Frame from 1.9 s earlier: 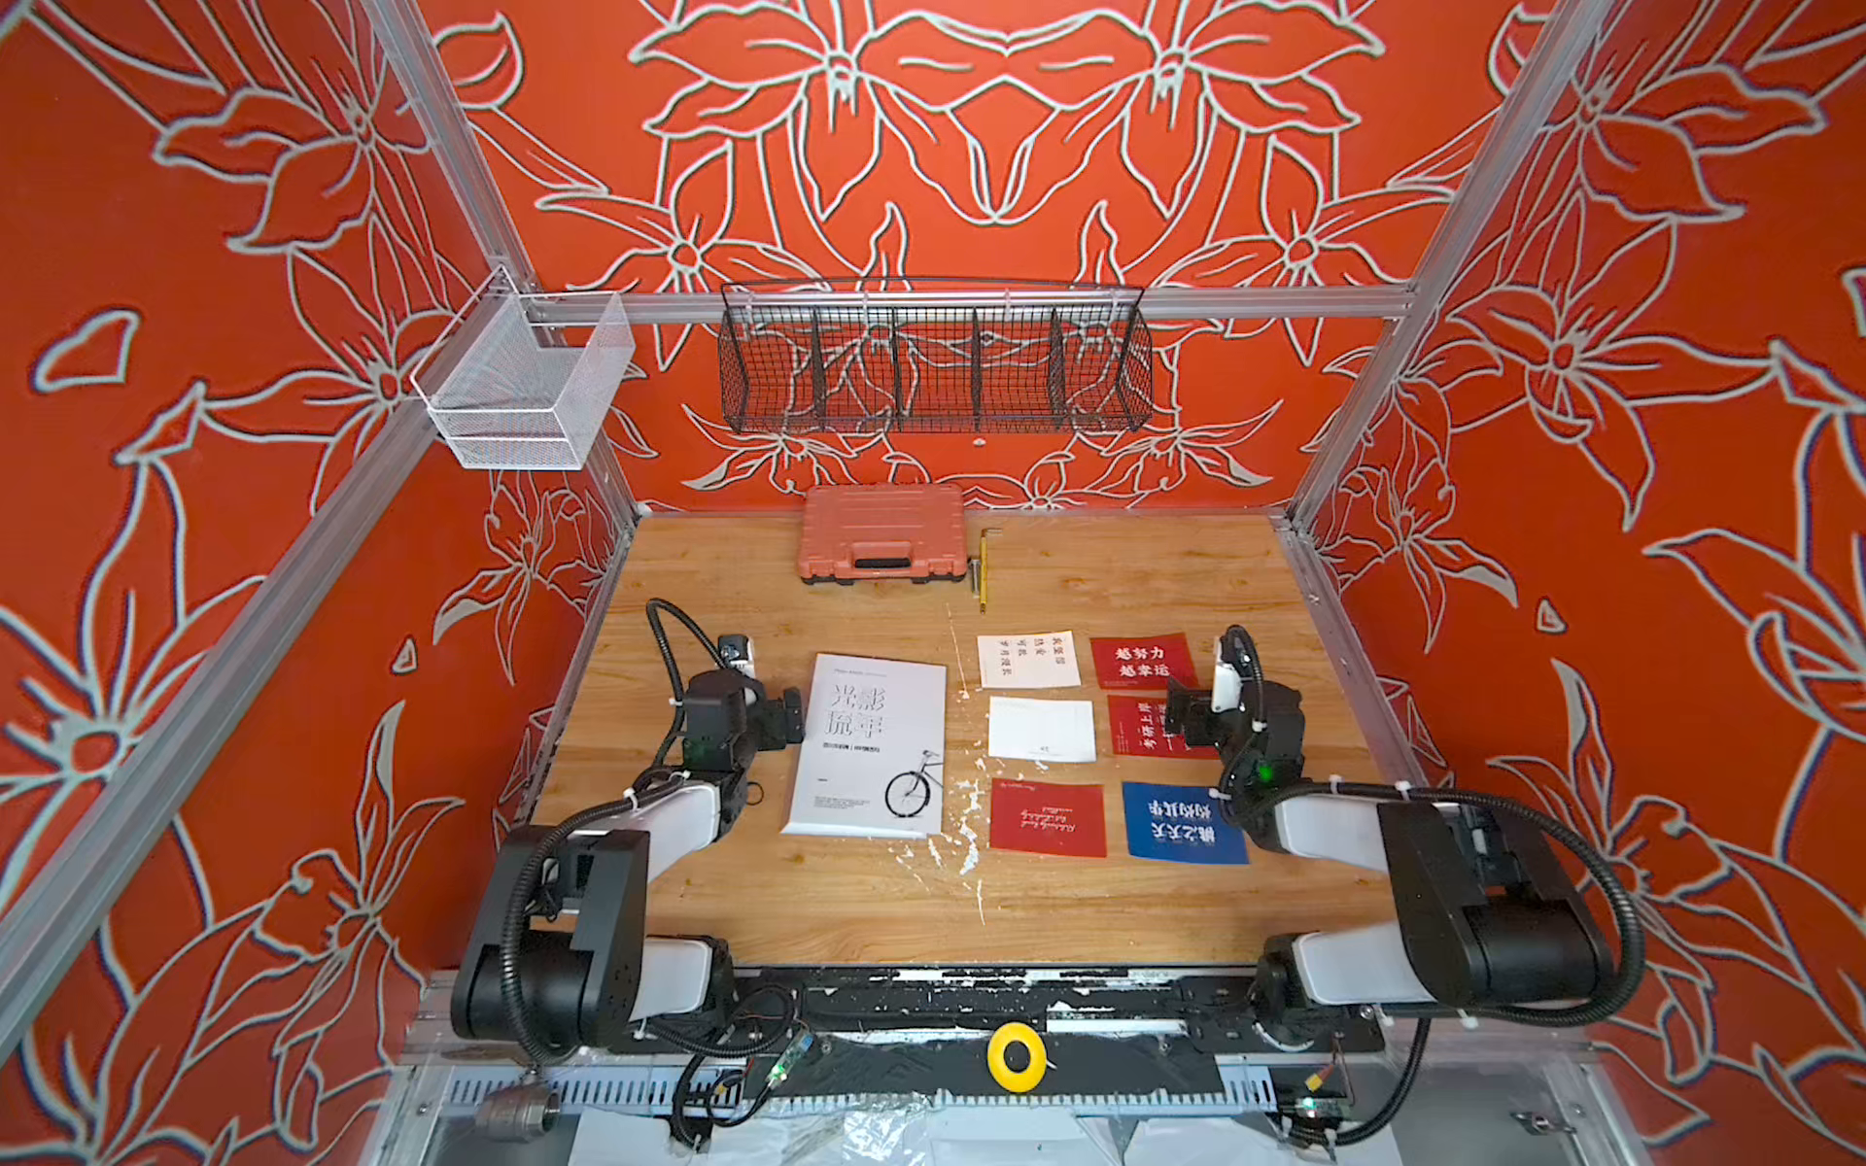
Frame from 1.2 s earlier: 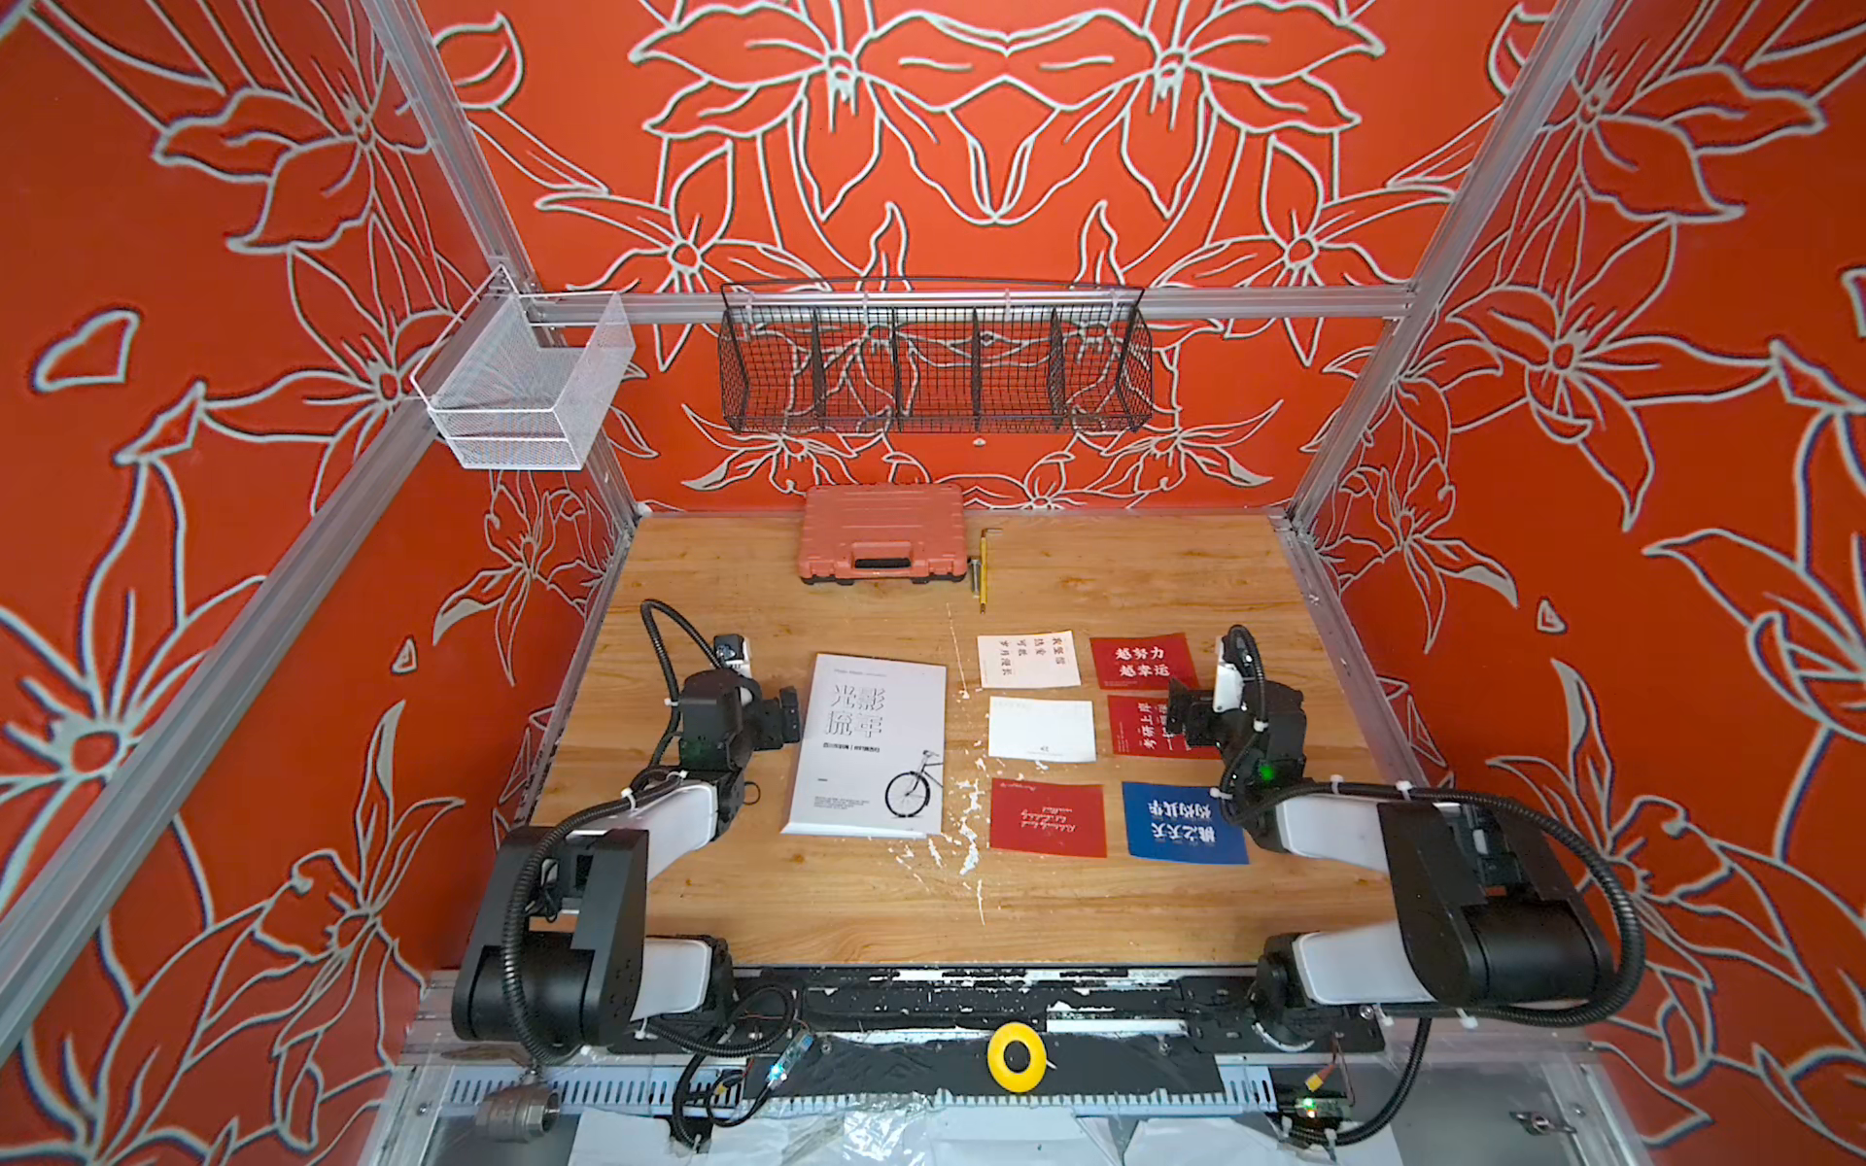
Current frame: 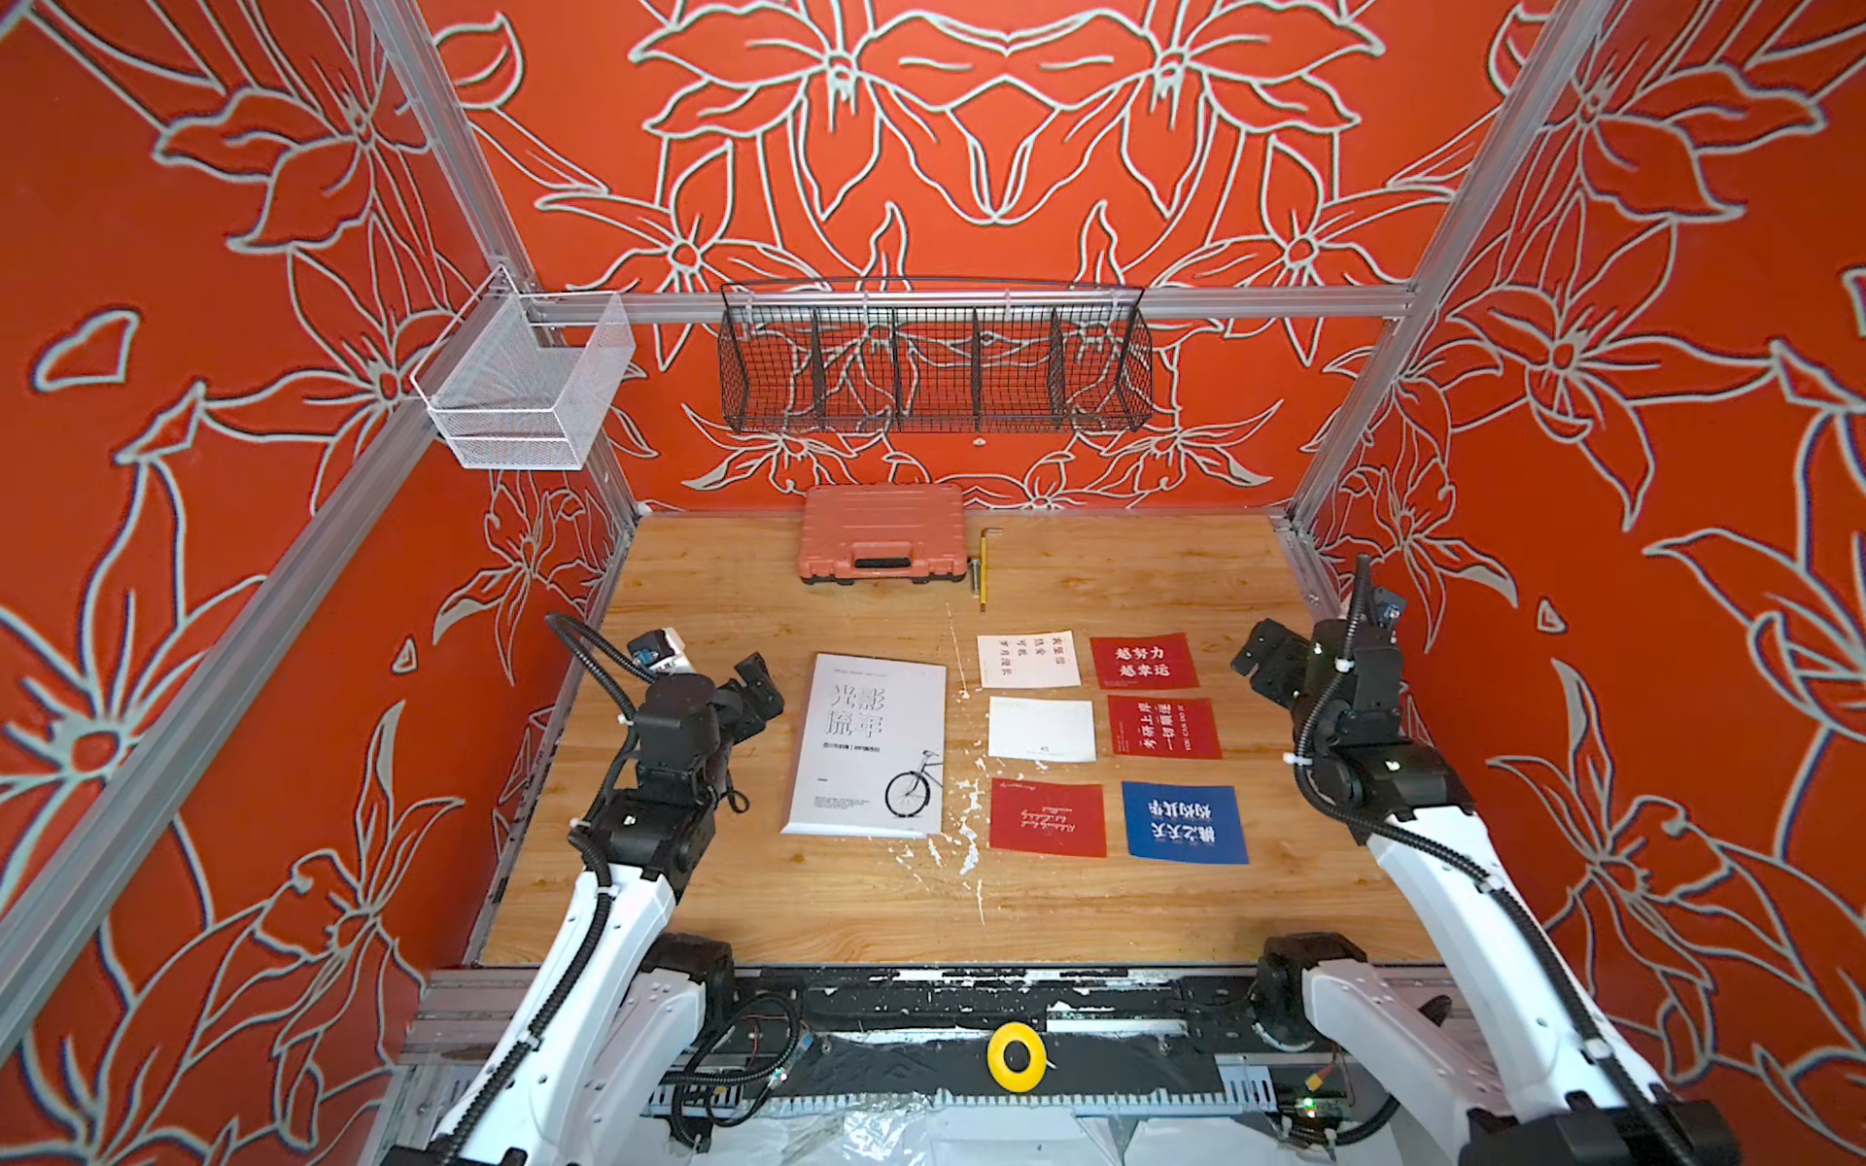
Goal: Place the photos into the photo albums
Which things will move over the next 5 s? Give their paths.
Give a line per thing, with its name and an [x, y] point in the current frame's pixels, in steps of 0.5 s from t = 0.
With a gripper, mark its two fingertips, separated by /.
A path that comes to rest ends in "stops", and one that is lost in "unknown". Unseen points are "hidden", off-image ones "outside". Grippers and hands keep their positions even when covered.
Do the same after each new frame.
left gripper: [758, 656]/[781, 705] [791, 701]/[811, 749] [819, 733]/[835, 779] [841, 742]/[855, 785] [843, 741]/[855, 785] [821, 740]/[833, 784] [817, 742]/[829, 788] [822, 732]/[834, 778] [822, 729]/[837, 775] [819, 729]/[831, 775] [790, 727]/[804, 773]
right gripper: [1257, 624]/[1233, 665] [1104, 697]/[1111, 730] [981, 747]/[1010, 773] [931, 751]/[963, 771] [922, 740]/[954, 760] [915, 739]/[948, 757] [910, 736]/[945, 755] [913, 729]/[948, 749] [918, 737]/[953, 755] [913, 735]/[951, 752] [871, 732]/[907, 749]

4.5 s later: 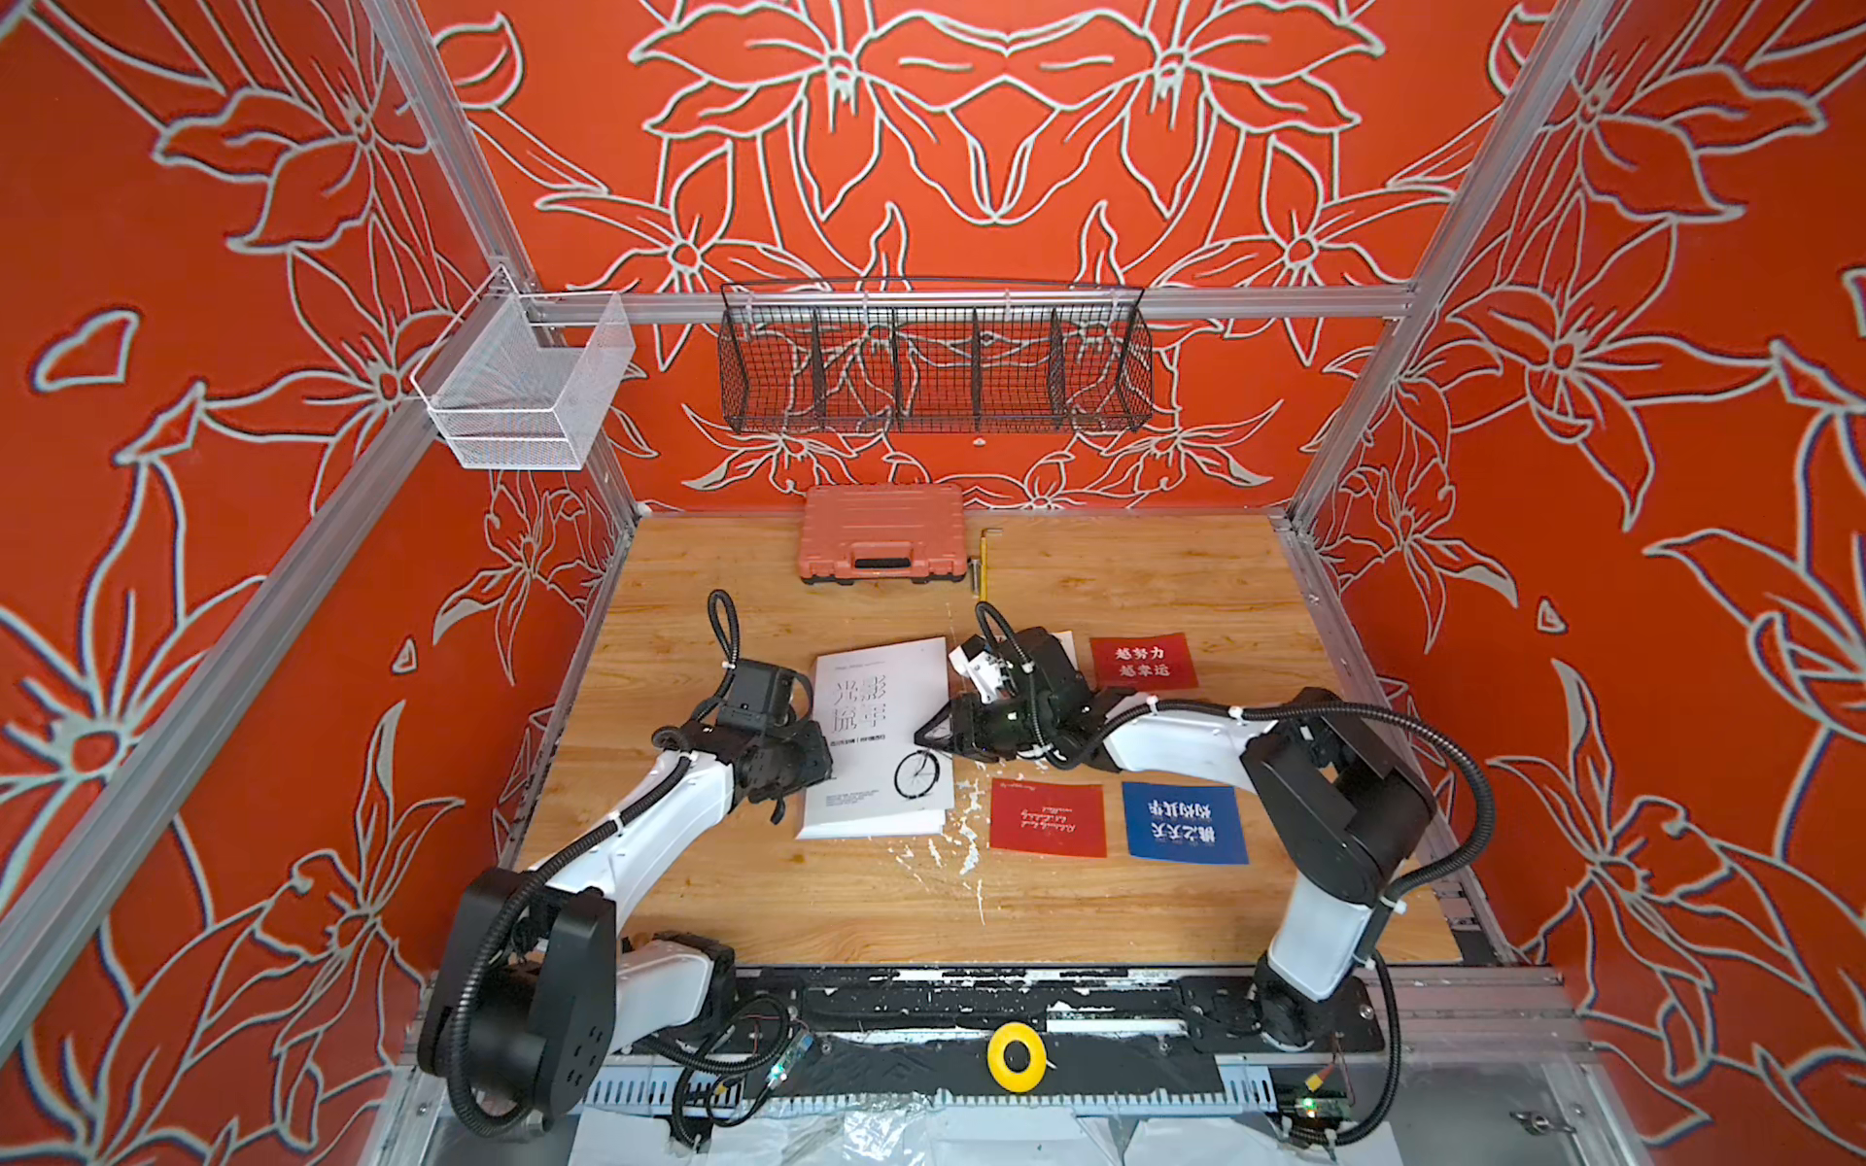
white photo album with bicycle cover: [878, 737] [843, 748] [809, 758] [789, 763] [829, 743] [869, 723] [866, 726] [869, 708] [838, 730] [808, 751] [801, 759]
left gripper: [819, 729]/[831, 775] [790, 727]/[804, 773] [761, 725]/[777, 771] [743, 723]/[760, 769] [769, 721]/[785, 765] [796, 720]/[811, 761] [790, 723]/[805, 761] [796, 694]/[808, 726] [750, 688]/[767, 723] [703, 683]/[726, 721] [726, 713]/[725, 755]
right gripper: [913, 735]/[951, 752] [871, 732]/[907, 749] [829, 730]/[863, 746] [802, 725]/[834, 740] [834, 705]/[861, 721] [866, 685]/[889, 703] [834, 688]/[857, 705] [796, 673]/[825, 691] [766, 706]/[800, 721] [735, 740]/[775, 752] [778, 733]/[818, 744]

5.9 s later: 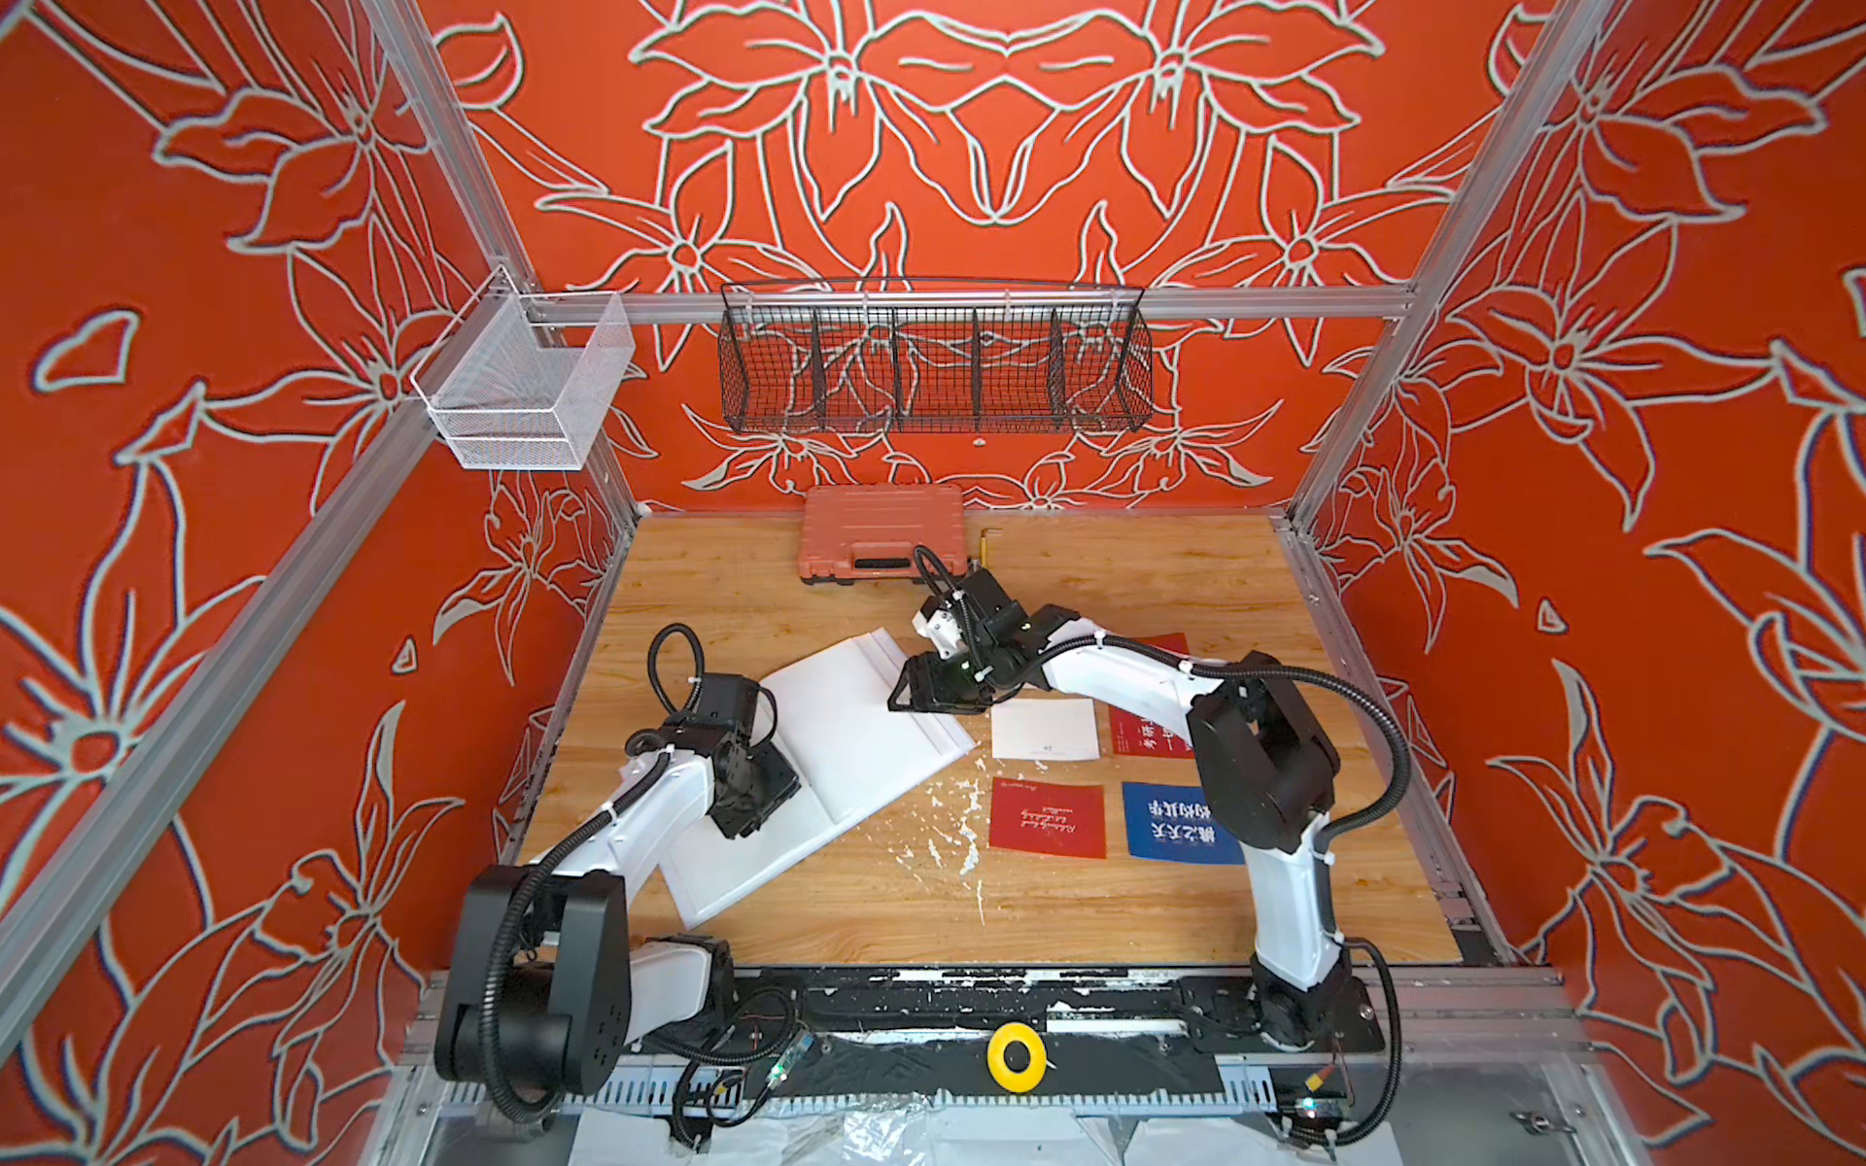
left gripper: [799, 784]/[743, 834] [793, 766]/[736, 815] [784, 752]/[726, 802] [761, 769]/[703, 827] [739, 768]/[685, 829] [720, 760]/[673, 818] [720, 762]/[673, 817] [756, 777]/[697, 838] [766, 781]/[703, 842] stops
right gripper: [889, 703]/[927, 711] [893, 706]/[931, 713] [892, 717]/[930, 720] [871, 740]/[911, 741] [821, 762]/[865, 761] [776, 790]/[824, 785] [792, 784]/[843, 779] [863, 718]/[903, 721] [884, 724]/[919, 725] [870, 740]/[908, 738] [844, 759]/[885, 755]

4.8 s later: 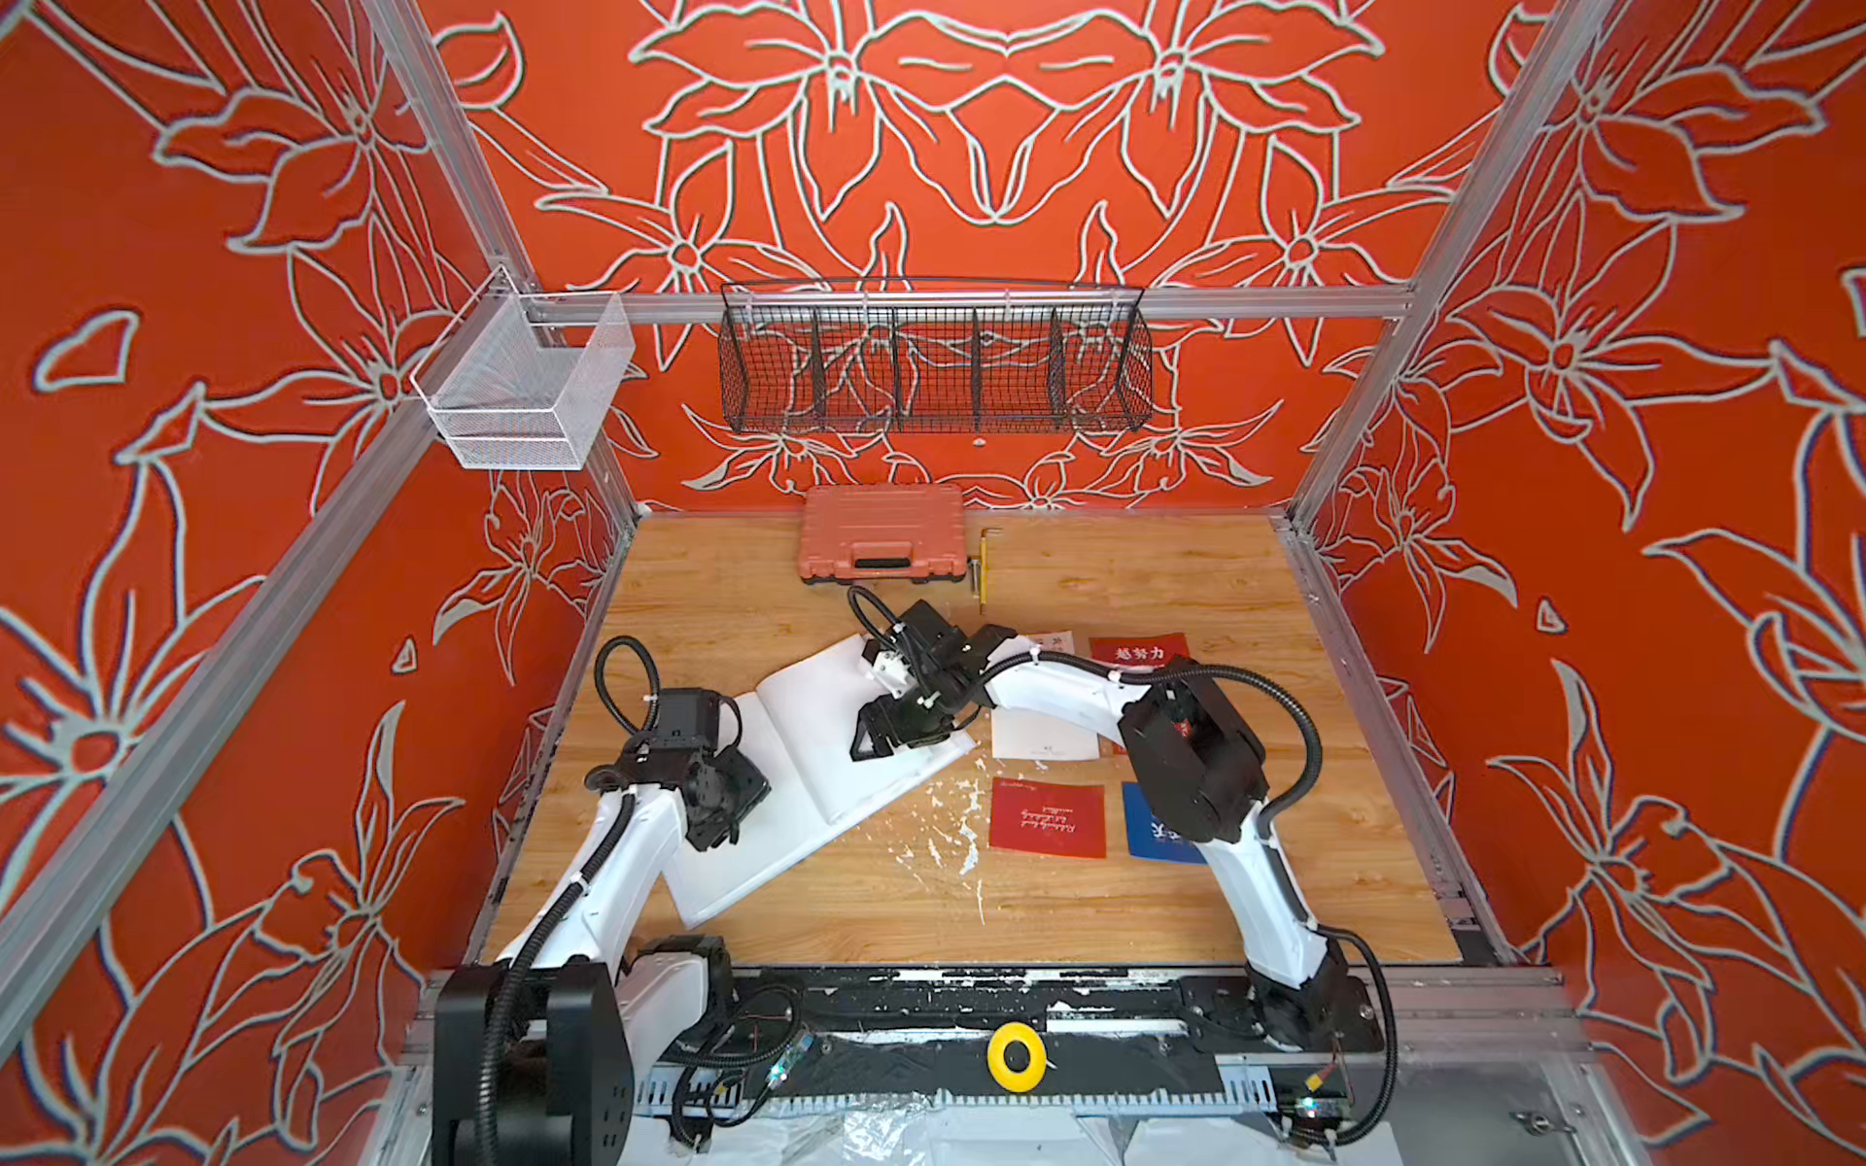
left gripper: [770, 787]/[706, 848] [764, 784]/[700, 845] [739, 748]/[680, 808] [720, 739]/[666, 798] [731, 779]/[672, 849] [722, 792]/[669, 871] [719, 782]/[671, 861] [717, 750]/[670, 824] [717, 763]/[661, 847] [714, 756]/[659, 837] [715, 724]/[654, 800]
right gripper: [851, 755]/[892, 752] [831, 767]/[872, 761] [785, 799]/[834, 790] [751, 852]/[803, 838] [820, 773]/[866, 771] [864, 723]/[899, 729] [875, 705]/[902, 721] [881, 677]/[899, 712] [888, 687]/[905, 721] [896, 712]/[913, 741] [903, 760]/[923, 789]

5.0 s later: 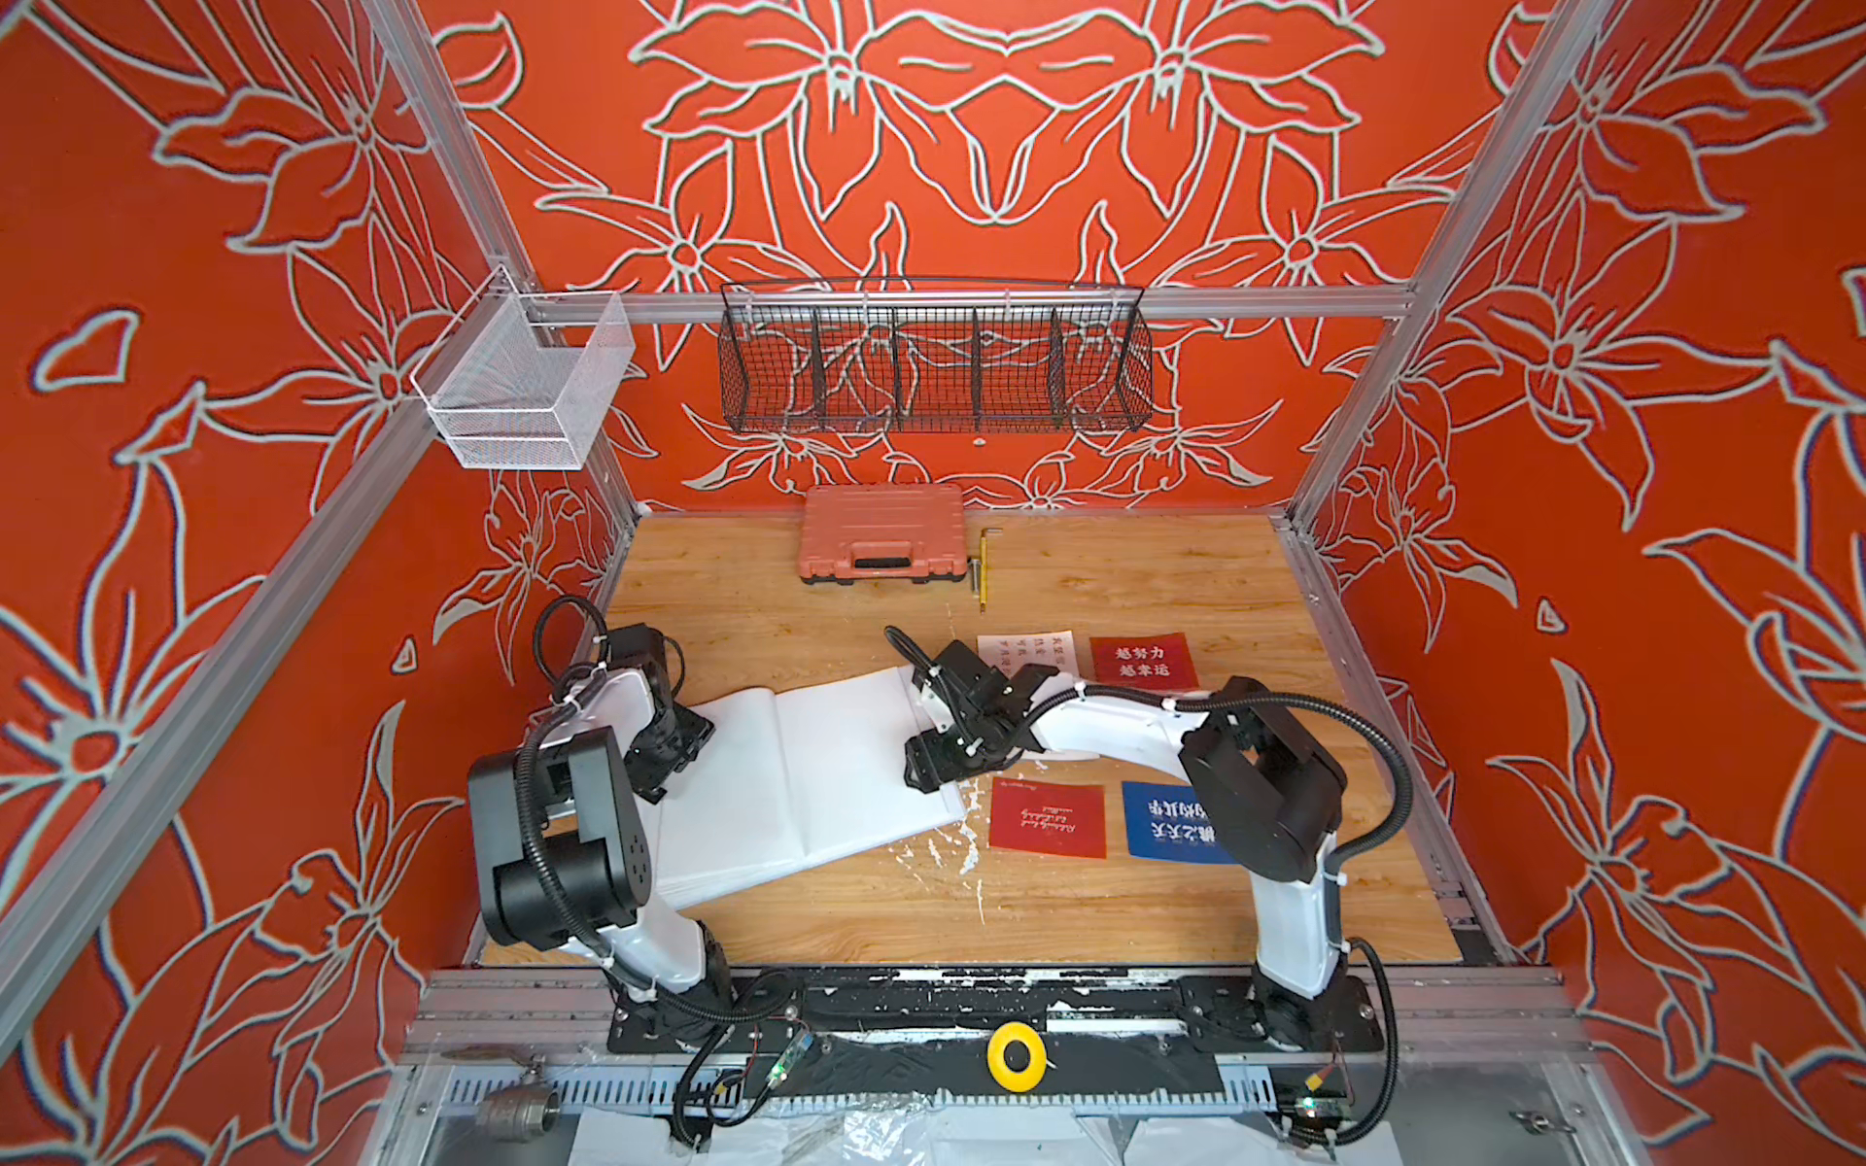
white photo album with bicycle cover: [790, 778] [790, 781] [790, 781] [790, 781] [791, 781] [806, 771] [818, 752] stops
left gripper: [714, 726]/[653, 802] [732, 703]/[662, 784] [789, 771]/[713, 858] [819, 828]/[738, 916] [817, 832]/[741, 922] [829, 810]/[746, 885] [839, 792]/[754, 858] [835, 785]/[750, 854] [839, 746]/[756, 811] [817, 716]/[742, 777] [762, 718]/[696, 790]
right gripper: [904, 761]/[924, 790] [889, 743]/[910, 775] [850, 670]/[870, 696] [831, 662]/[851, 686] [833, 673]/[853, 694] [862, 673]/[882, 696] [876, 666]/[894, 692] [890, 624]/[910, 653] [963, 604]/[981, 631] [1020, 606]/[1038, 629] [1034, 617]/[1053, 639]

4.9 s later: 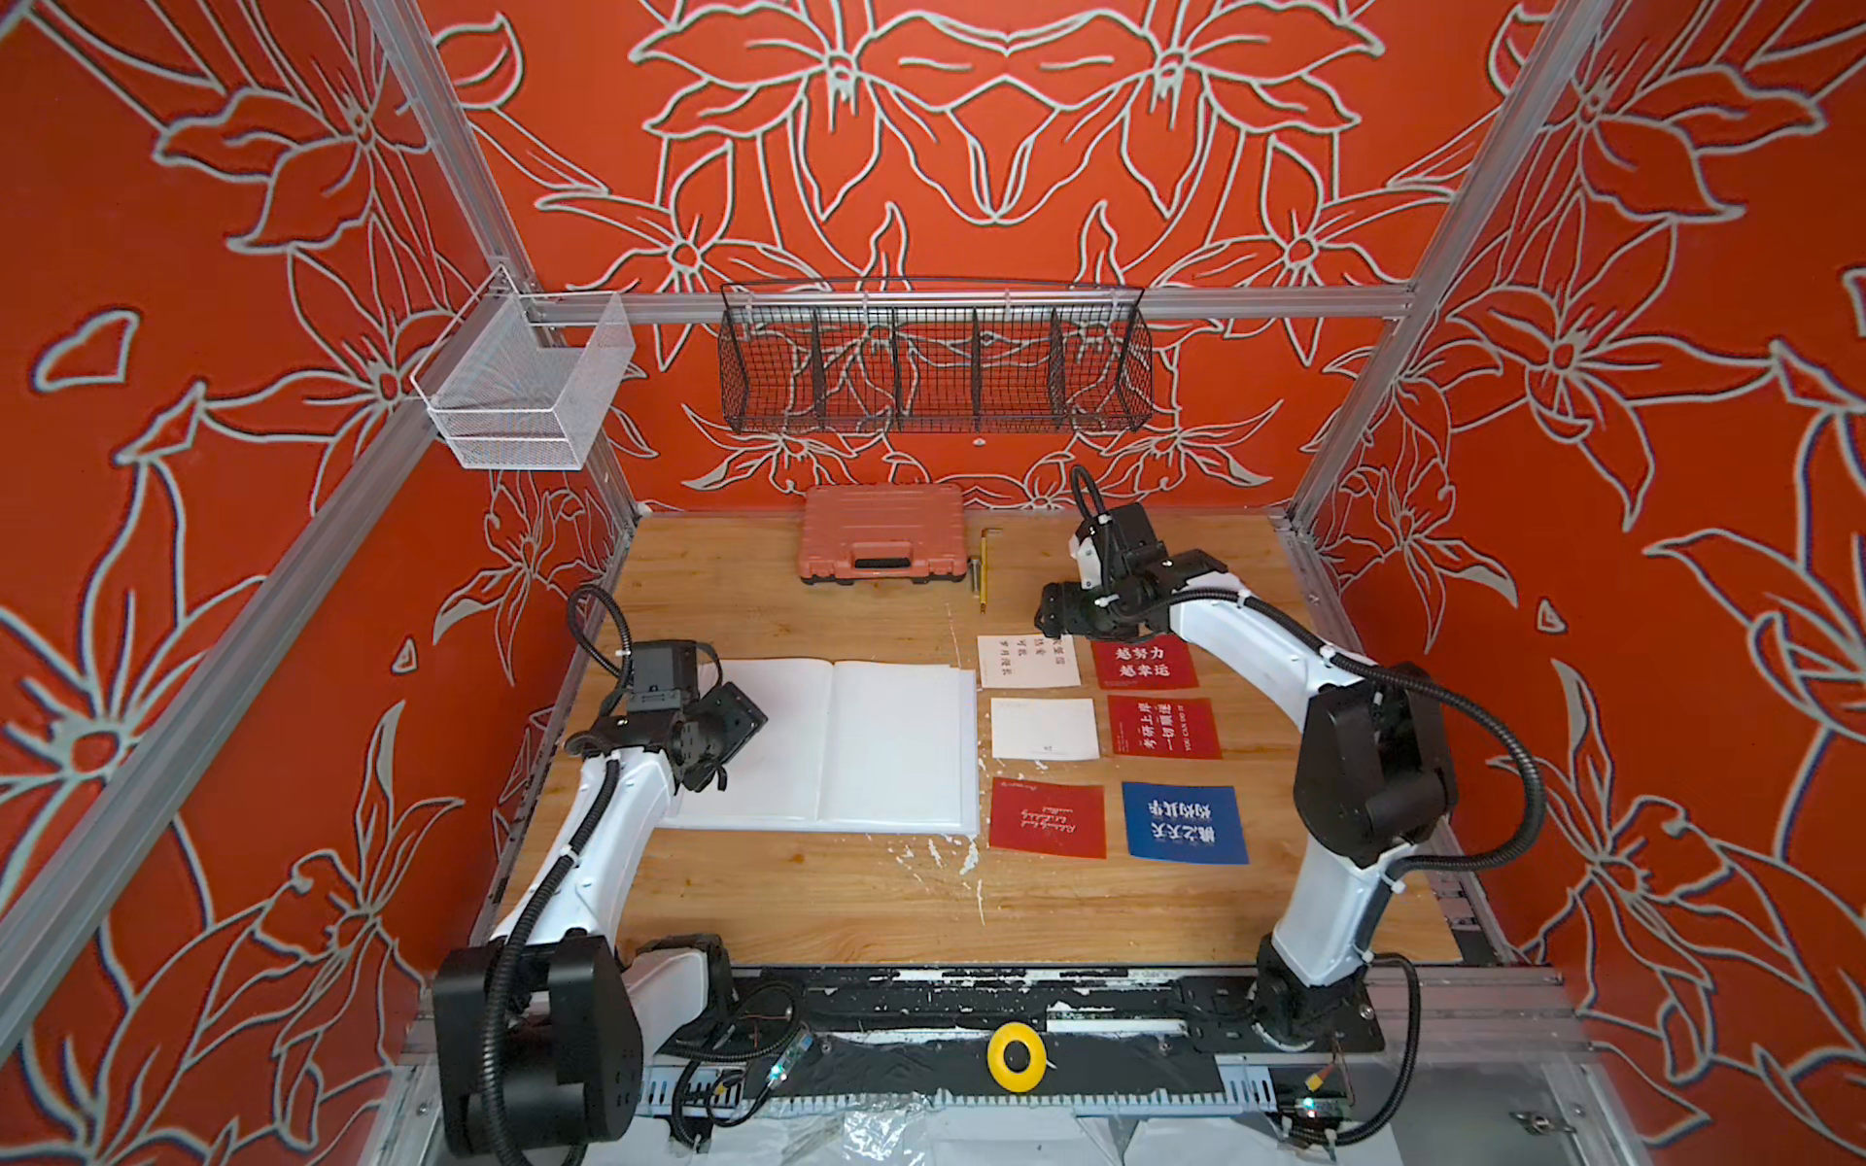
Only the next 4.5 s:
left gripper: [767, 720]/[700, 790] [743, 711]/[679, 790] [735, 708]/[671, 793] [754, 699]/[688, 786] [880, 652]/[803, 708] [980, 622]/[913, 649] [1004, 630]/[945, 649] [999, 642]/[944, 654] stops

